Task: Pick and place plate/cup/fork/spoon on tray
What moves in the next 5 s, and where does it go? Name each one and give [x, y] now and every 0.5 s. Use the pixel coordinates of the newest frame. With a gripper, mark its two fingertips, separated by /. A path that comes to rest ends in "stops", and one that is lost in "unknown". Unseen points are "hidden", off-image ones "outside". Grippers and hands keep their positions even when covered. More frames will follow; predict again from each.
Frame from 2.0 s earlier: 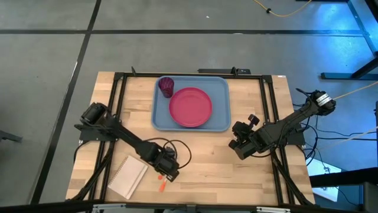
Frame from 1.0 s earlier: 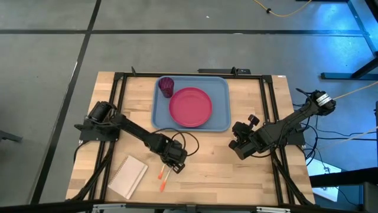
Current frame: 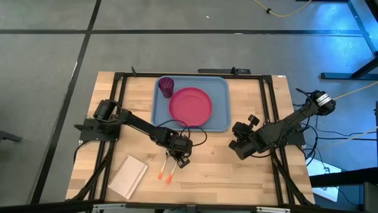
fork with orange handle: [174, 167] [181, 158] [181, 158] [181, 158] [181, 158] [195, 158] [203, 155] stops
spoon with orange handle: [165, 163] [165, 163] [165, 163] [167, 162] [172, 160] [187, 155] [192, 152] stops
robot's left gripper: [181, 156]/[181, 156] [198, 147]/[198, 147] [175, 148]/[175, 148] [157, 156]/[157, 156] [164, 163]/[164, 163] [180, 156]/[180, 156] [175, 155]/[175, 155] [159, 141]/[159, 141] [160, 146]/[160, 146] [171, 139]/[171, 139] [171, 139]/[171, 139]
robot's right gripper: [234, 129]/[235, 127] [234, 129]/[235, 127] [234, 130]/[235, 129] [234, 133]/[234, 131] [234, 133]/[234, 131] [233, 133]/[234, 131] [233, 133]/[234, 132] [228, 135]/[229, 134] [217, 134]/[218, 133] [215, 131]/[215, 130] [205, 138]/[206, 137]

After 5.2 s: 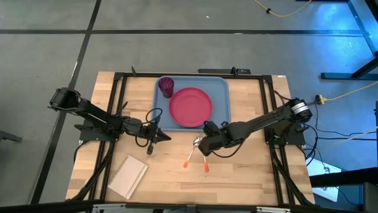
robot's right gripper: [208, 138]/[209, 137] [209, 146]/[210, 145] [208, 150]/[211, 148] [204, 150]/[207, 148] [202, 149]/[205, 147] [203, 148]/[206, 147] [207, 146]/[209, 145] [209, 146]/[211, 145] stops

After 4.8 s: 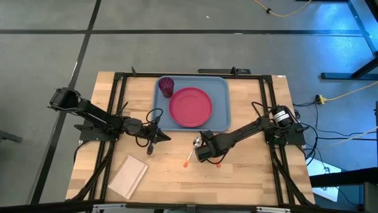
fork with orange handle: [210, 153] [210, 153] [212, 152] [215, 135] [219, 119] [222, 107] [223, 103] stops
robot's right gripper: [209, 149]/[213, 146] [210, 148]/[213, 146] [210, 147]/[211, 147] [213, 136]/[214, 136] [221, 98]/[221, 98] [220, 100]/[220, 100] [222, 102]/[223, 102] [221, 102]/[223, 101] [218, 99]/[221, 99] [210, 124]/[213, 122] [219, 101]/[223, 100]

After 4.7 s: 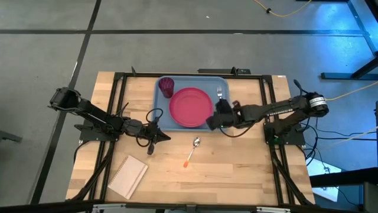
robot's right gripper: [214, 112]/[217, 110] [222, 95]/[225, 94] [220, 97]/[221, 97] [219, 100]/[219, 100] [219, 101]/[219, 101] [217, 101]/[218, 101] [218, 102]/[219, 102] [220, 99]/[220, 99] [218, 99]/[218, 99] [219, 105]/[220, 105] [223, 140]/[223, 140]

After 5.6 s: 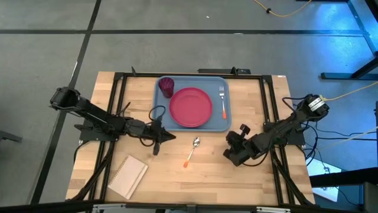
robot's left gripper: [176, 137]/[176, 137] [182, 144]/[182, 144] [184, 142]/[184, 142] [187, 134]/[187, 134] [189, 131]/[189, 131] [193, 146]/[193, 146] [193, 154]/[193, 154] [197, 161]/[197, 162] [195, 153]/[197, 154] [193, 152]/[194, 154] [192, 149]/[193, 150]
robot's right gripper: [227, 138]/[227, 138] [240, 138]/[240, 138] [238, 138]/[238, 138] [237, 145]/[237, 145] [240, 155]/[240, 154] [242, 156]/[242, 156] [240, 150]/[240, 150] stops

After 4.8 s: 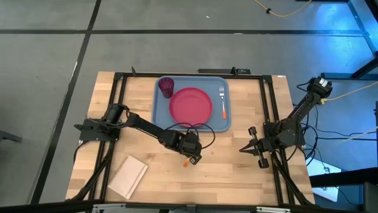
spoon with orange handle: [192, 152] [192, 152] [191, 151] [199, 139] [209, 125] [214, 117] [217, 112] [220, 106] [218, 104] [217, 103] [217, 101]
robot's left gripper: [192, 149]/[193, 151] [192, 149]/[194, 150] [193, 149]/[194, 150] [194, 148]/[194, 148] [217, 129]/[217, 129] [220, 109]/[220, 109] [227, 106]/[227, 106] [224, 104]/[224, 104] [222, 102]/[222, 102] [221, 103]/[221, 103] [220, 100]/[220, 100]

